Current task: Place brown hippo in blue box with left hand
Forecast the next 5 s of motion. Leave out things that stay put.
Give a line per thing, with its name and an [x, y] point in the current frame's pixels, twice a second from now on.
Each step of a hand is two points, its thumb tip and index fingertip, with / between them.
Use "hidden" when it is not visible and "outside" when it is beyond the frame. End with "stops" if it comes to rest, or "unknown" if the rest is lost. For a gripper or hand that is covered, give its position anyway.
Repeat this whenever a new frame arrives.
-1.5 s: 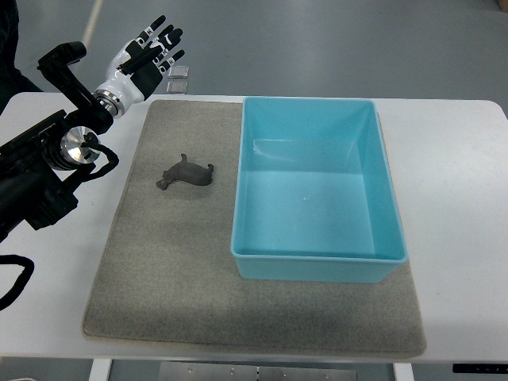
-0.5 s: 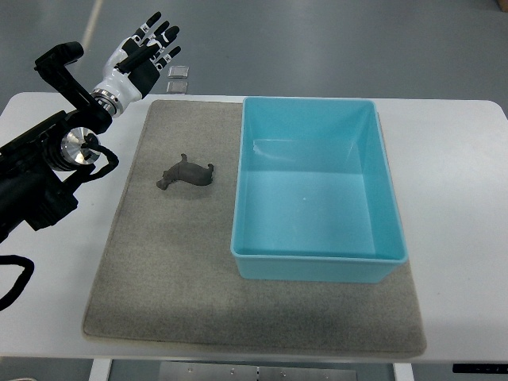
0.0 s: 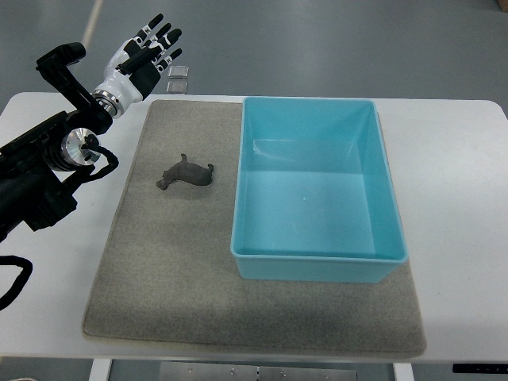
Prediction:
five-fingered robot hand: [180, 32]/[162, 15] [193, 46]/[178, 21] [206, 61]/[194, 26] [214, 84]/[210, 41] [203, 137]/[221, 90] [191, 181]/[228, 132] [178, 187]/[220, 143] [179, 189]/[220, 146] [182, 190]/[221, 150] [186, 181]/[212, 158] [188, 174]/[208, 158]

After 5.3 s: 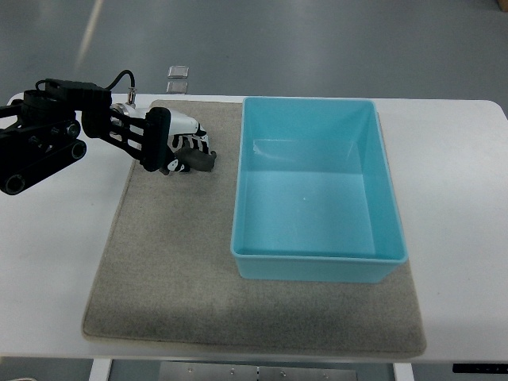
brown toy hippo: [190, 160] [208, 118] [241, 135] [274, 152] [298, 166] [293, 171] [291, 173] stops
five-fingered robot hand: [188, 169]/[207, 153] [207, 130]/[226, 111] [238, 147]/[259, 129] [269, 164]/[293, 146] [292, 179]/[317, 161] [283, 188]/[321, 156] [272, 184]/[326, 131] [272, 130]/[311, 62] [240, 74]/[240, 8] [208, 42]/[184, 0] [192, 33]/[170, 11]

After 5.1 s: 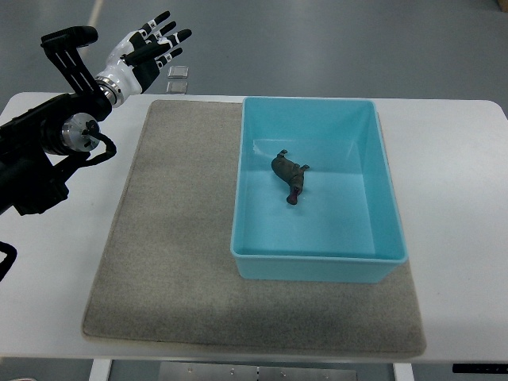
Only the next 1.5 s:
five-fingered robot hand: [190, 33]/[169, 13] [167, 31]/[153, 18] [176, 36]/[163, 22] [172, 34]/[158, 21]

